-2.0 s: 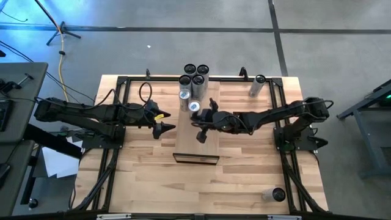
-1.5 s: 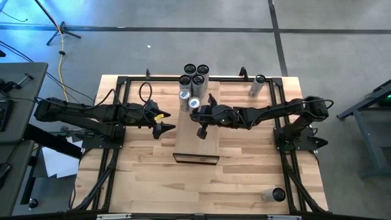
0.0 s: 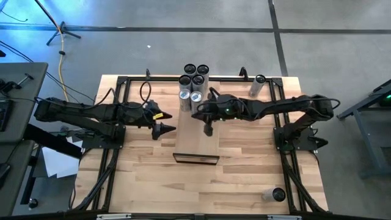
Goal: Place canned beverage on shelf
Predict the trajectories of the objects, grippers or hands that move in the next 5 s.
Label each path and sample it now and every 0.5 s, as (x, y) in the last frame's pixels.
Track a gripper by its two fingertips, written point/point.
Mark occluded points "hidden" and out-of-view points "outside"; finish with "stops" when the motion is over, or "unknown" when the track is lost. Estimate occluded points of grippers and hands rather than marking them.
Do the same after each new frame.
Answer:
robot's left gripper: (172, 117)/(175, 127) (168, 104)/(171, 117) (163, 105)/(164, 115) (160, 104)/(159, 114) (151, 104)/(149, 116) (148, 97)/(149, 108) (148, 95)/(149, 105) (147, 94)/(149, 104) (147, 94)/(149, 104) (150, 95)/(153, 105) (151, 96)/(154, 106)
robot's right gripper: (191, 115)/(191, 115) (214, 128)/(214, 128) (220, 125)/(220, 125) (216, 109)/(217, 108) (224, 96)/(236, 93) (245, 76)/(259, 76) (252, 75)/(266, 79) (252, 75)/(266, 79) (253, 76)/(267, 80) (255, 76)/(269, 81) (258, 75)/(272, 81)

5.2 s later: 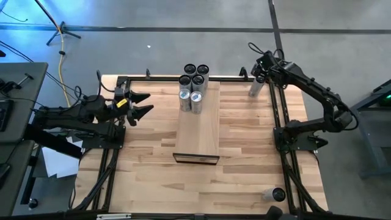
tall white can with black top: (257, 86) (257, 86) (258, 86) (258, 86) (260, 83) (263, 73) (262, 71) (257, 72) (234, 91) (212, 110) (204, 116)
robot's left gripper: (151, 96)/(154, 106) (151, 96)/(154, 105) (151, 95)/(153, 105) (151, 95)/(153, 104) (151, 95)/(153, 104) (151, 95)/(152, 104) (151, 95)/(152, 105) (152, 93)/(152, 100) (167, 99)/(166, 108) (167, 102)/(166, 117) (169, 105)/(168, 121)
robot's right gripper: (258, 74)/(272, 80) (252, 79)/(265, 84) (253, 80)/(266, 84) (255, 81)/(264, 84) (255, 82)/(263, 84) (260, 69)/(269, 72) (276, 57)/(285, 60) (262, 67)/(268, 66) (236, 99)/(236, 93) (213, 125)/(212, 116) (212, 118)/(213, 109)

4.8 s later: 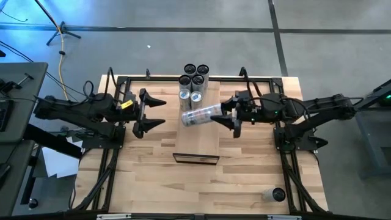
tall white can with black top: (203, 116) (205, 117) (207, 117) (207, 120) hidden hidden hidden (208, 126) stops
robot's right gripper: (212, 117)/(213, 107) (212, 121)/(213, 111) (213, 117)/(216, 108) (206, 122)/(210, 112) (204, 129)/(208, 118) (205, 130)/(209, 119) (205, 130)/(209, 119) (204, 133)/(210, 117) (208, 137)/(213, 121) (218, 132)/(223, 113) (248, 126)/(259, 114)

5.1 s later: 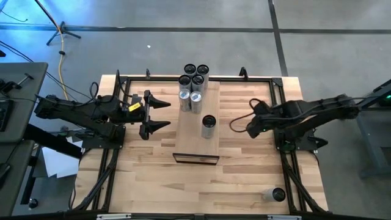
robot's left gripper: (171, 105)/(171, 121) (171, 105)/(171, 120) (171, 105)/(171, 120) (171, 105)/(171, 120) (171, 103)/(171, 117) (170, 107)/(171, 117) (168, 116)/(168, 116) stops
robot's right gripper: (247, 127)/(260, 117) (245, 127)/(256, 116) (241, 126)/(251, 116) (231, 137)/(232, 136) (218, 140)/(218, 140) (216, 138)/(216, 138) (216, 138)/(216, 138) (216, 138)/(216, 138) (216, 138)/(216, 138) (213, 131)/(213, 131) (205, 130)/(205, 130)

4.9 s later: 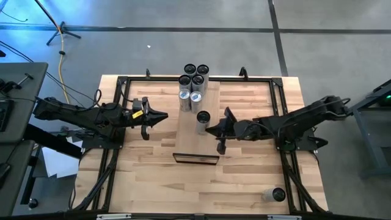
tall white can with black top: (203, 123) (202, 121) (202, 121) (199, 119) (196, 117) (194, 117) (194, 117) (193, 116) (192, 114) stops
robot's right gripper: (206, 130)/(206, 130) (207, 131)/(207, 131) (209, 126)/(209, 126) (206, 120)/(206, 120) (202, 121)/(202, 121) (200, 121)/(200, 121) (199, 122)/(199, 122) (197, 121)/(197, 121) (195, 121)/(195, 121) (195, 121)/(195, 121) (200, 112)/(200, 112)

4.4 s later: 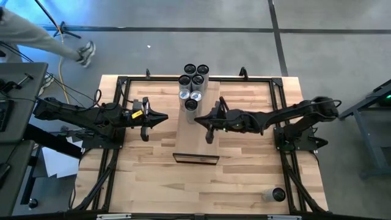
robot's left gripper: (168, 117)/(168, 117) (168, 116)/(168, 116) (168, 113)/(168, 113) (169, 116)/(169, 116) (170, 113)/(170, 113) (171, 111)/(171, 111) (174, 112)/(174, 112) (177, 109)/(177, 109) (180, 109)/(180, 109) (180, 111)/(180, 111) (176, 105)/(176, 105)
robot's right gripper: (195, 119)/(195, 119) (199, 114)/(199, 114) (200, 111)/(200, 111) (199, 110)/(199, 110) (198, 110)/(198, 110) (194, 111)/(194, 111) (193, 109)/(193, 109) (193, 109)/(193, 109) (193, 109)/(193, 109) (193, 112)/(193, 112) (196, 112)/(196, 112)

